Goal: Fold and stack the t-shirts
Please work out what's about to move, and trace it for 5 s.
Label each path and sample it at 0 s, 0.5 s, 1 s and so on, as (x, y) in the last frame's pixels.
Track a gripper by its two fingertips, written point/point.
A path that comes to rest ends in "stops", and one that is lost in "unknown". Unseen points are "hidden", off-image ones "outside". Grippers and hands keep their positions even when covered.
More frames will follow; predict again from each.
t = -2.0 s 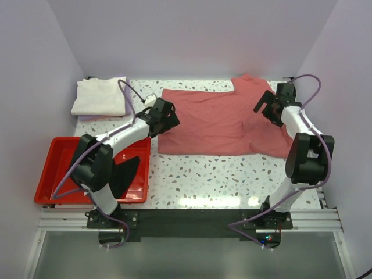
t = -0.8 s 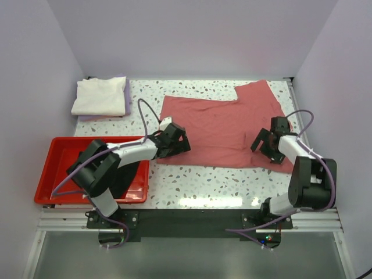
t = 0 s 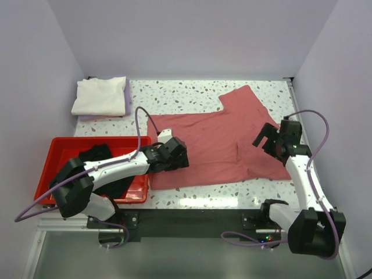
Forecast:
salmon-red t-shirt: (220, 144) (224, 145) (226, 148) (227, 149) stops
robot's left gripper: (166, 167)/(185, 163) (165, 148)/(184, 143) (159, 133)/(178, 126) (155, 122)/(172, 115) (156, 115)/(167, 111) (159, 117)/(166, 114) (162, 117)/(162, 117) (163, 120)/(163, 120) stops
robot's right gripper: (253, 143)/(271, 153) (242, 143)/(258, 152) (253, 145)/(268, 157) (256, 143)/(271, 156) (256, 133)/(272, 144) (254, 136)/(270, 147) (254, 134)/(269, 144) (251, 98)/(268, 107) (250, 94)/(267, 99) (252, 93)/(268, 96) (261, 100)/(262, 100)

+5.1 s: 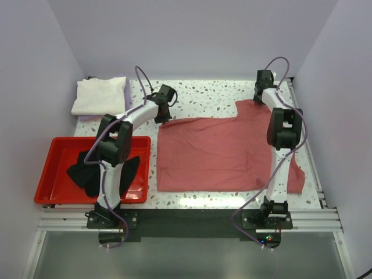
salmon-red t-shirt: (229, 151) (229, 151) (229, 156) (229, 162) (229, 164) (229, 164) (229, 164) (229, 164) (228, 165) (228, 165) (227, 161)
robot's left gripper: (163, 122)/(163, 122) (164, 126)/(164, 126) (164, 133)/(164, 133) (159, 139)/(159, 139) (158, 147)/(158, 147) (152, 151)/(166, 149) (160, 148)/(179, 145) (166, 157)/(185, 155) stops
robot's right gripper: (262, 102)/(262, 102) (269, 102)/(269, 102) (276, 121)/(277, 122) (284, 137)/(285, 137) (286, 145)/(287, 146) (289, 149)/(300, 157) (262, 140)/(282, 150) (238, 152)/(254, 160) (235, 166)/(251, 174) (240, 159)/(257, 167) (243, 155)/(260, 165)

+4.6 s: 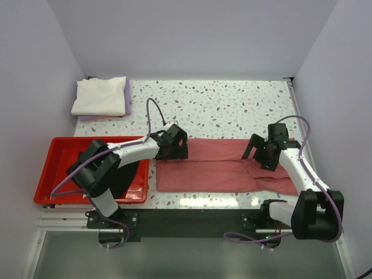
salmon-red t-shirt: (228, 165) (226, 159) (216, 144) (199, 134) stops
robot's left gripper: (165, 157)/(184, 156) (166, 159)/(185, 158) (177, 172)/(196, 173) (191, 180)/(210, 181) (197, 181)/(216, 184) (191, 178)/(210, 182) (168, 180)/(188, 182) (166, 186)/(174, 186) (174, 189)/(174, 189) stops
robot's right gripper: (242, 157)/(260, 167) (243, 148)/(259, 158) (225, 114)/(240, 121) (190, 101)/(204, 104) (185, 104)/(199, 103) (188, 103)/(203, 101) (214, 109)/(234, 109) (228, 132)/(248, 137) (234, 140)/(254, 146) (228, 170)/(247, 174) (226, 184)/(237, 187)

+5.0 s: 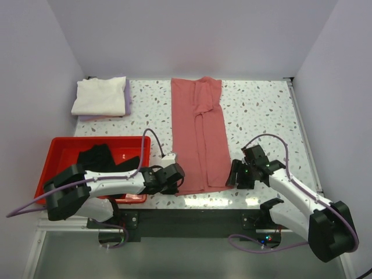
salmon-red t-shirt: (201, 136) (201, 139) (203, 146) (203, 145) (203, 135) (203, 128) (203, 124) stops
robot's left gripper: (176, 190)/(176, 190) (174, 191)/(174, 191) (171, 200)/(171, 200) (173, 193)/(173, 193) (182, 164)/(182, 164) (180, 142)/(180, 142) (177, 128)/(177, 128) (174, 124)/(174, 124) (177, 121)/(177, 121) (174, 122)/(180, 122) (164, 119)/(183, 119)
robot's right gripper: (226, 184)/(237, 187) (230, 189)/(230, 189) (232, 200)/(232, 200) (229, 189)/(229, 189) (227, 161)/(227, 162) (226, 139)/(227, 139) (228, 129)/(229, 129) (227, 125)/(227, 125) (229, 126)/(229, 127) (227, 124)/(231, 126) (220, 117)/(237, 122)

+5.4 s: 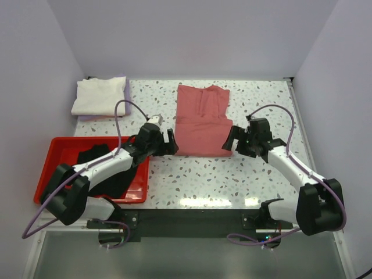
salmon-red t-shirt: (203, 121) (203, 121) (203, 121) (203, 122) (203, 124) (203, 142) (206, 151) (204, 155) (202, 155) (201, 154) (201, 152)
robot's left gripper: (160, 149)/(177, 148) (165, 154)/(178, 153) (173, 153)/(176, 153) (176, 153)/(176, 153) (177, 157)/(177, 157) (178, 180)/(178, 180) (175, 173)/(175, 173) (166, 160)/(166, 160) (164, 149)/(164, 149) (170, 133)/(170, 133) (177, 124)/(177, 124)
robot's right gripper: (223, 147)/(240, 152) (223, 150)/(239, 155) (223, 152)/(238, 157) (225, 155)/(232, 158) (227, 157)/(228, 157) (235, 173)/(235, 173) (241, 172)/(242, 172) (234, 172)/(234, 172) (230, 169)/(230, 169) (231, 161)/(231, 161) (233, 152)/(234, 152)

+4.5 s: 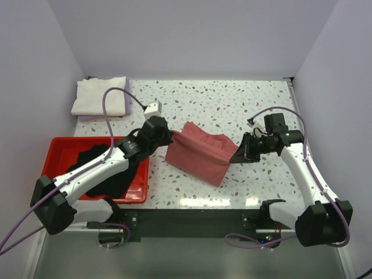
salmon-red t-shirt: (201, 154) (201, 152) (203, 150) (204, 150) (204, 150) (204, 150) (205, 147) (205, 145) stops
robot's left gripper: (170, 133)/(170, 133) (177, 124)/(177, 124) (184, 122)/(184, 122) (177, 120)/(194, 119) (185, 122)/(203, 123) (185, 130)/(203, 131) (179, 129)/(197, 129) (171, 120)/(190, 119) (170, 136)/(189, 137) (176, 137)/(188, 138) (186, 134)/(186, 134)
robot's right gripper: (231, 161)/(231, 161) (233, 152)/(234, 152) (236, 148)/(236, 148) (230, 140)/(244, 150) (223, 142)/(237, 149) (216, 143)/(230, 151) (216, 131)/(231, 137) (231, 120)/(249, 124) (248, 134)/(268, 141) (248, 137)/(268, 143) (247, 138)/(267, 144)

